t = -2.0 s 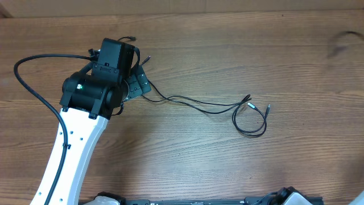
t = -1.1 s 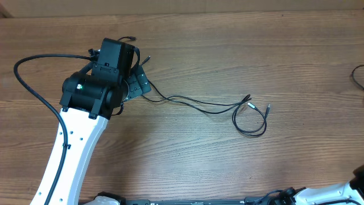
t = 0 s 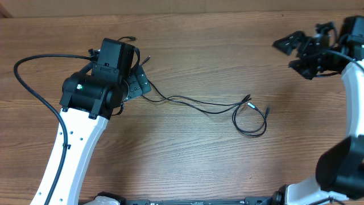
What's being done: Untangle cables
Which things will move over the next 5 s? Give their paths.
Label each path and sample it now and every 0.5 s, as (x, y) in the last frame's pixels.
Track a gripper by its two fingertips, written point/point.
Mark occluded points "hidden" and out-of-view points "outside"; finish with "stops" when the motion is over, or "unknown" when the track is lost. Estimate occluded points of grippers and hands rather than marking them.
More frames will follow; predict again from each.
robot's right gripper: (274, 46)/(289, 63) (270, 77)/(296, 90) (274, 113)/(302, 124) (273, 113)/(301, 124) (271, 107)/(298, 120) (270, 114)/(299, 127) (276, 136)/(309, 138) (261, 130)/(289, 122) (255, 127)/(273, 146) (260, 123)/(279, 143) (236, 117)/(250, 130)

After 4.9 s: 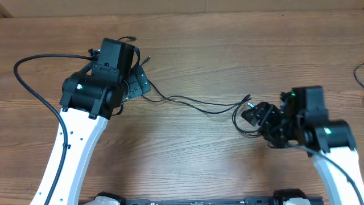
black cable with silver plug: (217, 108) (217, 108) (217, 108) (213, 106) (207, 108) (206, 115) (205, 117) stops
thin black cable: (195, 99) (195, 99) (194, 99) (191, 94) (189, 95) (191, 107) (190, 110) stops
robot's left gripper: (109, 94)/(140, 81) (109, 94)/(140, 81) (109, 94)/(140, 81) (109, 94)/(140, 81) (109, 94)/(140, 81) (109, 94)/(140, 81) (111, 88)/(142, 74) (143, 93)/(174, 94) (167, 105)/(193, 118) (179, 112)/(198, 125) (190, 112)/(201, 123)
robot's right gripper: (244, 116)/(258, 129) (213, 116)/(224, 124) (214, 111)/(224, 118) (214, 115)/(214, 115) (218, 95)/(218, 95) (221, 115)/(221, 115) (219, 117)/(219, 117) (217, 119)/(217, 119) stops

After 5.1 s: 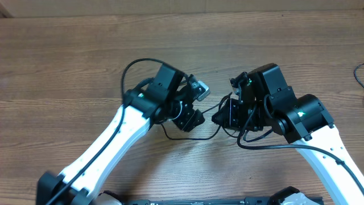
black cable with silver plug: (204, 118) (213, 121) (267, 119) (305, 135) (337, 42) (317, 30) (296, 42) (289, 46) stops
thin black cable: (190, 110) (172, 99) (167, 92) (148, 107) (142, 111) (142, 111) (141, 111) (141, 111) (141, 111) (142, 112) (148, 112)
robot's left gripper: (192, 110)/(203, 121) (159, 88)/(159, 88) (121, 89)/(121, 89) (102, 112)/(103, 112) (99, 120)/(115, 105) (105, 119)/(117, 109) (121, 113)/(121, 112) (155, 99)/(157, 98) (92, 109)/(118, 98) (97, 104)/(114, 102) (119, 95)/(119, 95)
robot's right gripper: (215, 120)/(215, 120) (231, 119)/(231, 119) (352, 101)/(352, 101) outside outside outside (319, 16)/(337, 33) outside (247, 48)/(273, 59) (231, 63)/(257, 71) (232, 63)/(259, 71)

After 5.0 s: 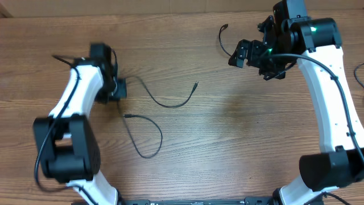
thin black cable: (148, 112) (138, 77) (146, 74) (152, 83) (159, 86) (165, 89) (166, 91) (163, 88) (158, 84) (155, 85) (159, 88)
robot's left gripper: (119, 95)/(119, 95) (129, 51)/(129, 52) (135, 54)/(135, 54) (145, 58)/(145, 58) (152, 65)/(153, 65) (158, 69)/(158, 70) (160, 71)/(160, 71) (159, 68)/(159, 69) (146, 48)/(146, 48) (138, 44)/(138, 44) (130, 50)/(132, 50)
robot's right gripper: (232, 63)/(259, 71) (241, 69)/(270, 61) (218, 101)/(223, 75) (186, 109)/(185, 77) (176, 90)/(182, 63) (174, 87)/(178, 64) (174, 95)/(173, 72) (167, 110)/(162, 87) (163, 116)/(157, 93) (154, 114)/(152, 102) (154, 105)/(154, 105)

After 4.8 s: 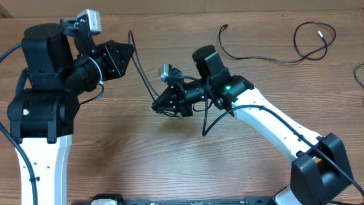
thin black cable: (152, 85) (169, 91) (266, 86) (322, 97) (311, 104) (300, 99) (297, 97) stops
robot's left gripper: (132, 48)/(132, 48) (121, 64)/(144, 52) (121, 74)/(145, 59) (124, 83)/(148, 67) (125, 93)/(149, 76) (124, 100)/(149, 83) (123, 100)/(148, 83) (118, 103)/(144, 87) stops
robot's right gripper: (153, 106)/(153, 106) (173, 94)/(173, 94) (292, 50)/(292, 50) (316, 81)/(316, 81) (312, 96)/(327, 111) (329, 70)/(351, 92) (321, 90)/(351, 106) (265, 124)/(298, 121) (267, 126)/(301, 123) (267, 130)/(301, 127) (267, 132)/(301, 129)

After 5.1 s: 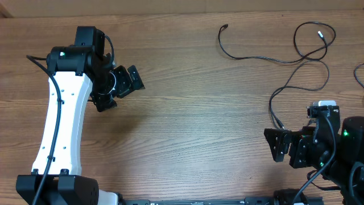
robot's right gripper: (267, 132)/(301, 129) (267, 132)/(301, 129) (262, 120)/(294, 115) (263, 125)/(294, 121) (271, 124)/(303, 123) (267, 120)/(298, 119) (275, 114)/(307, 115) stops

